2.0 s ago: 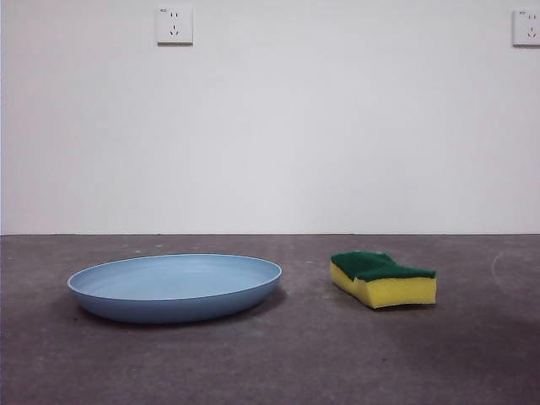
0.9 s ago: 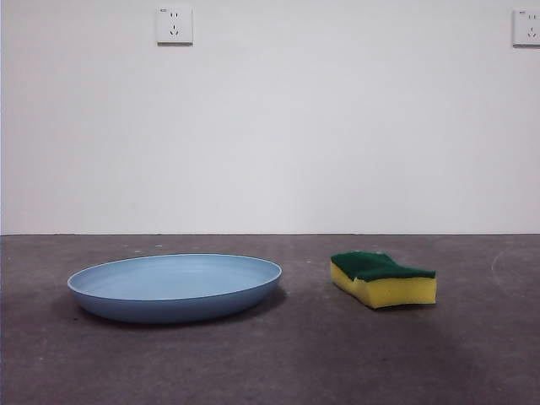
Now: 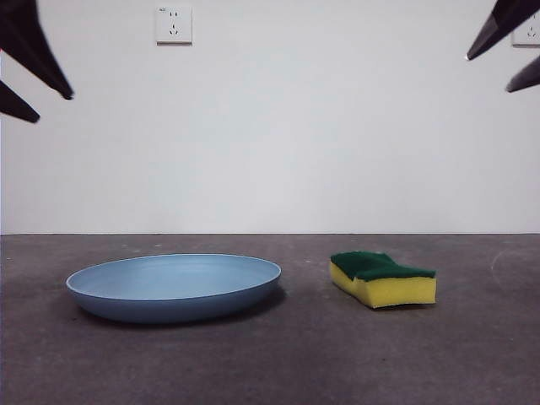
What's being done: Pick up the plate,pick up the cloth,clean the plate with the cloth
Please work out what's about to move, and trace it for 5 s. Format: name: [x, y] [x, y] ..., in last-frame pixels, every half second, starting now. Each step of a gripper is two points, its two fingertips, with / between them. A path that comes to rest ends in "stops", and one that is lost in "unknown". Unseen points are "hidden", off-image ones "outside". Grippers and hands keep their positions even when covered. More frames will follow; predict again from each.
blue plate: [174, 288] [174, 288] [174, 288] [174, 288] [178, 275] [172, 166] [151, 86] [142, 92] [162, 103] [224, 107] [242, 122]
green and yellow sponge: [382, 279] [382, 279] [382, 279] [382, 279] [382, 279] [382, 279] [385, 280] [383, 255] [337, 188] [250, 124] [300, 127]
left gripper: [70, 97]/[37, 120] [102, 183]/[57, 202] [118, 267]/[75, 282] [105, 287]/[91, 292] [110, 256]/[98, 257] [101, 151]/[91, 153] [77, 71]/[67, 74] [68, 75]/[58, 77] [86, 80]/[75, 82] [140, 75]/[130, 78] [159, 83]/[148, 86]
right gripper: [467, 57]/[508, 89] [459, 51]/[516, 97] [459, 51]/[516, 97] [459, 51]/[516, 97] [442, 52]/[499, 97] [363, 118]/[420, 137] [360, 268]/[413, 266] [365, 255]/[396, 249] [334, 184]/[348, 181] [249, 117]/[263, 115] [295, 128]/[308, 124]

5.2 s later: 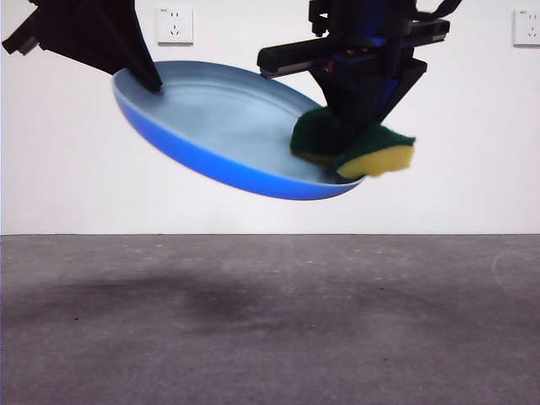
blue plate: [239, 130] [265, 99] [248, 125] [233, 132] [182, 183] [183, 264] [182, 284] stops
green and yellow sponge: [350, 143] [209, 86] [297, 131] [314, 147] [364, 108] [424, 15] [394, 53] [380, 168] [385, 279] [391, 279] [391, 279]
left gripper: [157, 89]/[147, 92] [169, 65]/[159, 68] [163, 89]/[153, 92] [152, 94]/[142, 96] [114, 135]/[104, 136] [115, 243]/[105, 245] [146, 176]/[95, 177] [130, 88]/[55, 94] [95, 26]/[14, 39] [86, 25]/[25, 35] [62, 21]/[57, 23]
right gripper: [343, 150]/[355, 145] [207, 81]/[221, 79] [293, 134]/[305, 130] [306, 147]/[320, 143] [355, 114]/[368, 110] outside [370, 76]/[384, 73] [362, 174]/[390, 165] [347, 271]/[402, 260] [353, 165]/[414, 167] [419, 41]/[425, 44]

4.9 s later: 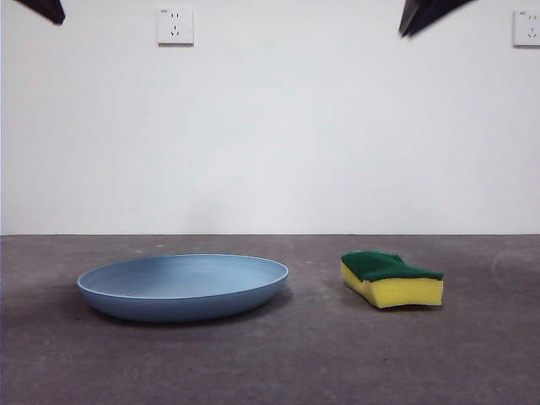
right gripper: [401, 35]/[408, 36] [462, 58]/[467, 63] [464, 61]/[467, 65] [464, 61]/[467, 65] [464, 61]/[467, 65] [464, 61]/[467, 65] [464, 61]/[467, 65] [464, 61]/[468, 65] [466, 60]/[469, 64] outside outside

